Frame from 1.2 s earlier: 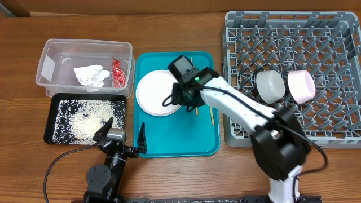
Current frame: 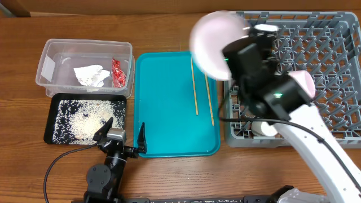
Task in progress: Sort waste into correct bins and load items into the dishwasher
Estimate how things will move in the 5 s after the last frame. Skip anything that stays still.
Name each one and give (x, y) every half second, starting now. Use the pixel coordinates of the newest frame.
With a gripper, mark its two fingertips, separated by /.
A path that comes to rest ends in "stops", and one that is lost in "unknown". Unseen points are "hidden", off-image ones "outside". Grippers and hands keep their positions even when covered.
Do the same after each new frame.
pale pink plate: (221, 46) (304, 24) (297, 32) (289, 46) stops
wooden chopstick: (194, 86) (194, 86) (194, 86) (194, 86) (194, 86) (194, 86) (194, 81) (193, 73) hidden hidden (238, 69)
robot's right gripper: (266, 53)/(266, 53) (331, 43)/(331, 43) (311, 41)/(314, 41) (271, 43)/(290, 43) (189, 90)/(203, 87) (196, 100)/(200, 99) (194, 106)/(194, 106) (226, 68)/(226, 68) (235, 82)/(244, 81) (197, 87)/(207, 85) (207, 101)/(211, 100)

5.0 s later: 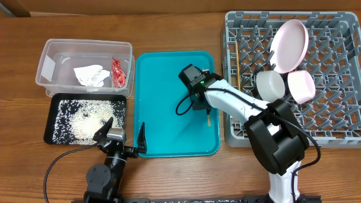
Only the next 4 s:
wooden chopstick: (206, 97) (203, 104) (237, 51) (238, 58) (238, 66) (238, 69) stops
robot's right gripper: (207, 101)/(211, 100) (205, 107)/(205, 107) (237, 63)/(238, 63) (231, 74)/(247, 72) (220, 88)/(252, 76) (252, 98)/(289, 87) (265, 112)/(299, 107) (253, 117)/(283, 111) (251, 118)/(280, 112)

